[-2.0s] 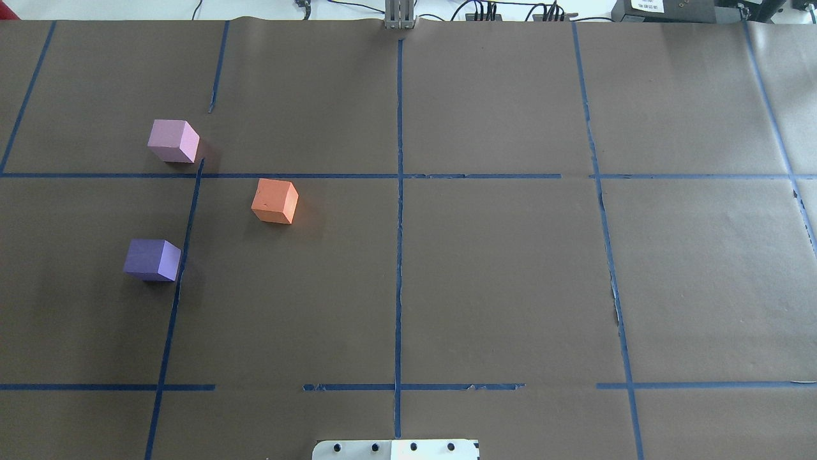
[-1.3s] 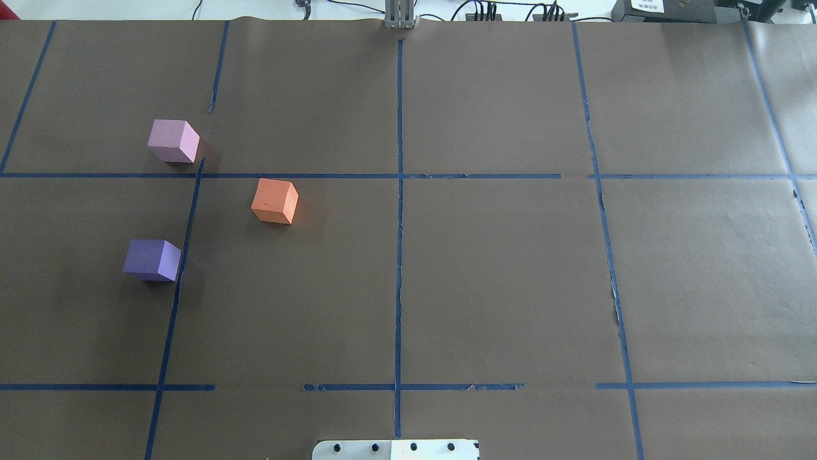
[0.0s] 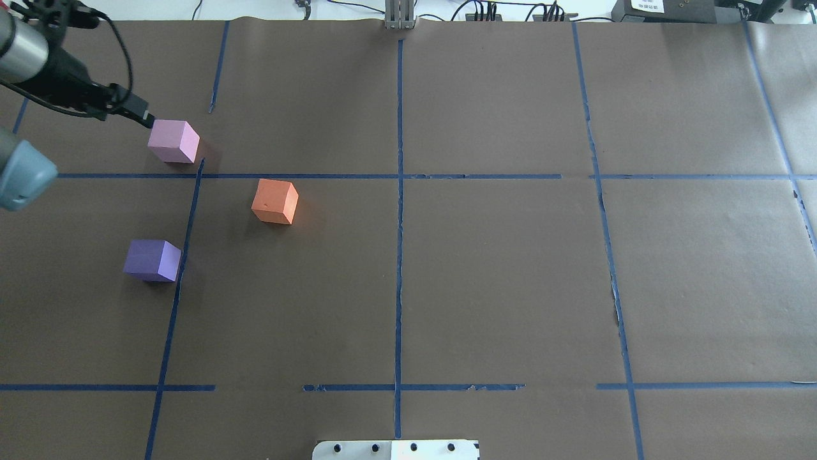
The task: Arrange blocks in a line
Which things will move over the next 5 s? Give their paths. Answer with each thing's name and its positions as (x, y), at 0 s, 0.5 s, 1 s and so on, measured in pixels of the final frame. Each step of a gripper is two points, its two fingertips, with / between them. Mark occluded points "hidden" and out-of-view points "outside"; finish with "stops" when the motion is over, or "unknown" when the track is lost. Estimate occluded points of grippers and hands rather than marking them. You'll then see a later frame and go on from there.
orange block: (274, 201) (274, 201) (274, 201) (274, 201) (274, 201) (274, 201) (274, 201) (269, 187) (229, 169) (158, 161) (143, 181)
black robot gripper: (153, 124)/(105, 119) (242, 154)/(193, 149) (293, 193)/(245, 187) (294, 192)/(246, 186) (297, 191)/(249, 185) (304, 199)/(254, 192) (303, 207)/(253, 199) (293, 190)/(247, 184) (251, 168)/(206, 163) (177, 162)/(133, 156) (162, 184)/(120, 173)

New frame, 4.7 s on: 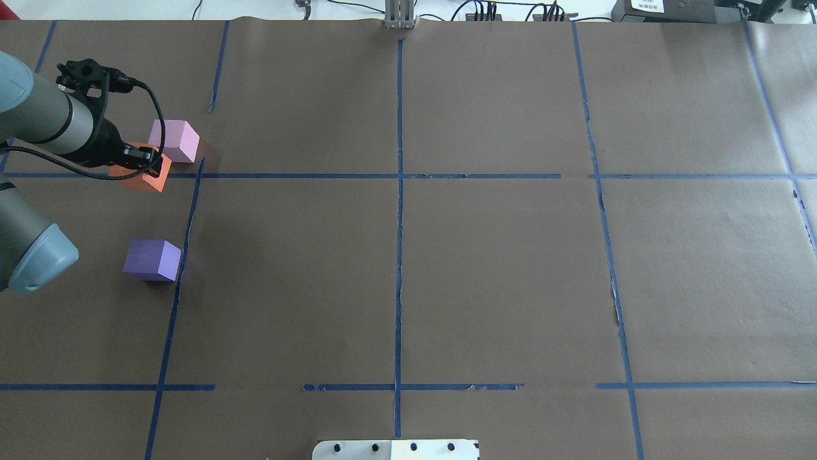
orange block: (140, 167) (145, 191) (154, 192) (164, 195) stops
black robot gripper: (160, 171)/(116, 161) (164, 194)/(123, 182) (173, 193)/(131, 186) (182, 196)/(140, 190) (184, 197)/(142, 190) (184, 198)/(142, 190) (183, 198)/(140, 190) (186, 194)/(135, 188) (154, 166)/(99, 162) (122, 139)/(64, 136) (45, 132)/(13, 130)

